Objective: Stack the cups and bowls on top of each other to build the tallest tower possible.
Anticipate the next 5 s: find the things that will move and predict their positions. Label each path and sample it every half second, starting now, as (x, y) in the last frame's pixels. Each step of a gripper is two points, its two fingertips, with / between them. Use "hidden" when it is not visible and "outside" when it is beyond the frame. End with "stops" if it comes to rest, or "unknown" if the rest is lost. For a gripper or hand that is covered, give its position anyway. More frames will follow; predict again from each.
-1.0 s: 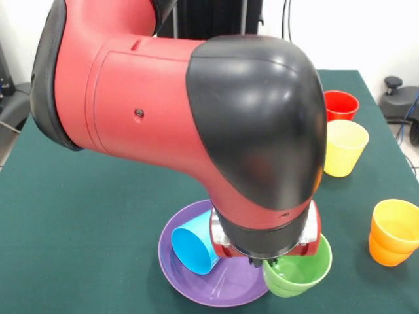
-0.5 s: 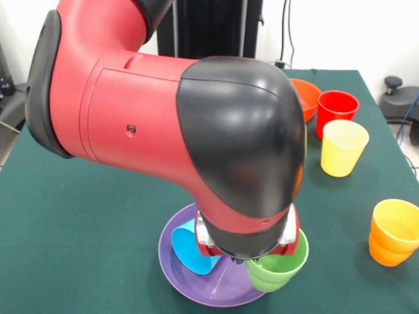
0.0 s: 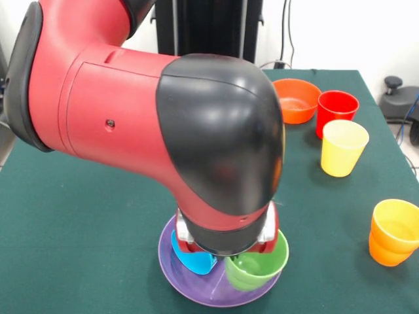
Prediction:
green cup: (256, 258) (239, 254) (230, 261) (239, 263) (244, 261) (245, 257) stops
blue cup: (202, 241) (202, 240) (196, 236) (198, 235) stops
gripper: (229, 258)/(229, 258) (213, 254)/(213, 254) (221, 249)/(192, 250) (240, 248)/(210, 250) (282, 239)/(249, 242) (319, 208)/(283, 213) (327, 183)/(289, 188) (381, 129)/(343, 132) outside/(411, 125) (407, 145)/(366, 150) (377, 175)/(337, 179)

